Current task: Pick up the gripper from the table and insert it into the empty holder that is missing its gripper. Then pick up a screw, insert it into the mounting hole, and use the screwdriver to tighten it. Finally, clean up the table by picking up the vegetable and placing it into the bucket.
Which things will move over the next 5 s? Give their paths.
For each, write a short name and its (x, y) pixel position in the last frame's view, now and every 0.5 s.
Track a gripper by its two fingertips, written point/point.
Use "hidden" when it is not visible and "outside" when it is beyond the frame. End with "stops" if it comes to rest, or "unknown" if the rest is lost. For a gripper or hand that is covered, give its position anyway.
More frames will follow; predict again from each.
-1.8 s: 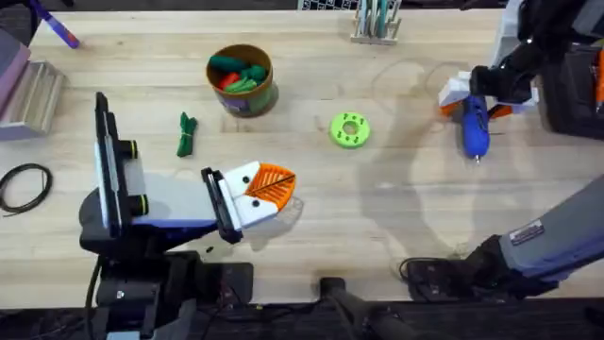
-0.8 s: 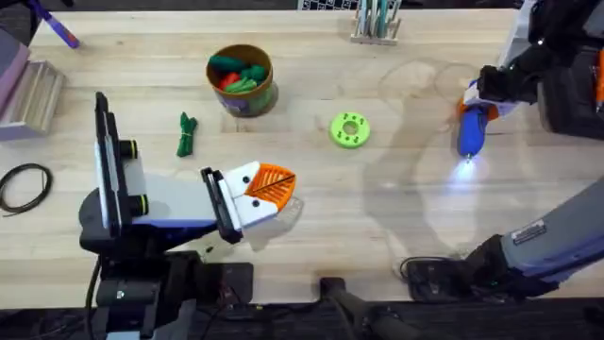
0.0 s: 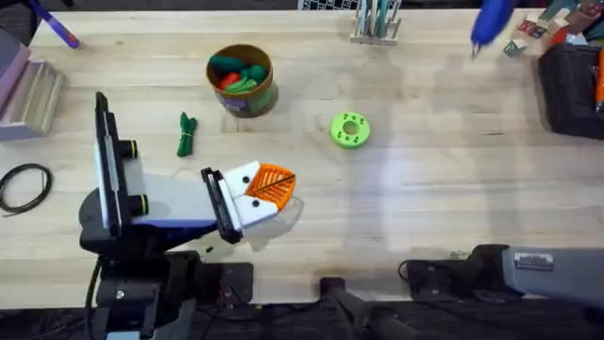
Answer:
blue electric screwdriver: (496, 3) hidden hidden (330, 6) (297, 28) (249, 58) (229, 77) (222, 85) (220, 90) (218, 94) (217, 94)
right gripper: outside outside outside outside (293, 11)/(305, 5) (232, 62)/(247, 30) (215, 99)/(226, 59) (209, 111)/(219, 69) (207, 114)/(217, 72) stops

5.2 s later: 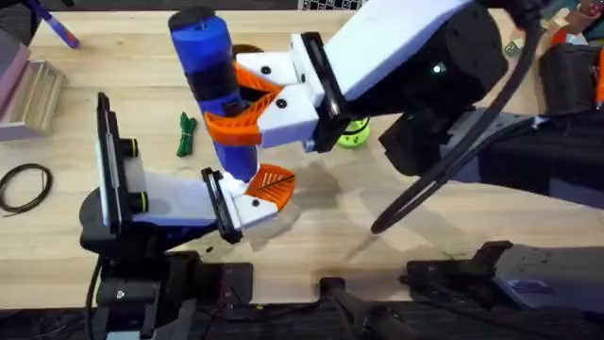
blue electric screwdriver: (217, 94) (210, 101) (178, 31) (205, 23) (317, 28) (413, 66) (437, 110) (429, 113) stops
small black screw: (245, 180) hidden (245, 177) (245, 177) (245, 177) (245, 177) (245, 177) (245, 177) (239, 163) (232, 150) (180, 133)
left gripper: (294, 173)/(295, 176) (294, 173)/(295, 176) (294, 173)/(295, 176) (294, 173)/(295, 176) (294, 173)/(295, 176) (294, 173)/(295, 176) (294, 173)/(295, 176) (294, 173)/(295, 176) (287, 161)/(300, 182) (280, 148)/(304, 188) (236, 127)/(282, 166)
right gripper: (205, 116)/(214, 76) (201, 132)/(205, 83) (137, 24)/(156, 0) (163, 5)/(182, 0) (294, 19)/(314, 10) (390, 77)/(401, 60) (416, 120)/(425, 102) (410, 140)/(429, 93) (388, 102)/(404, 56) (366, 63)/(378, 19) (357, 46)/(367, 3)

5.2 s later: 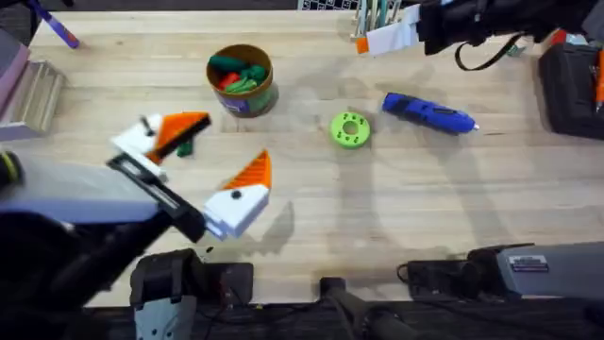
dark green toy vegetable: (187, 135) (187, 135) hidden hidden hidden (187, 135) (189, 135) (190, 137) (171, 118) (169, 93) (201, 70)
small black screw: (147, 126) (115, 99) hidden hidden hidden hidden hidden hidden hidden (191, 111) (191, 111)
left gripper: (209, 116)/(266, 150) (176, 110)/(236, 125) (140, 105)/(210, 107) (149, 117)/(209, 119) (158, 130)/(209, 131) (167, 139)/(209, 140) (182, 137)/(197, 139) (183, 139)/(195, 142) (165, 117)/(177, 120) (163, 89)/(176, 92) (195, 66)/(207, 69)
right gripper: (356, 45)/(366, 2) (357, 45)/(367, 2) (357, 45)/(367, 2) (360, 54)/(370, 11) (364, 63)/(373, 19) stops

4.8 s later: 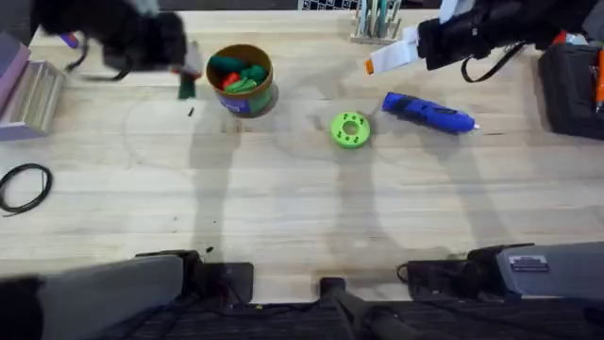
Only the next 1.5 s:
dark green toy vegetable: (189, 76) (220, 60) (236, 59) (243, 67)
left gripper: (182, 73)/(194, 76) (213, 56)/(225, 59) (217, 52)/(244, 56) (202, 56)/(254, 62)

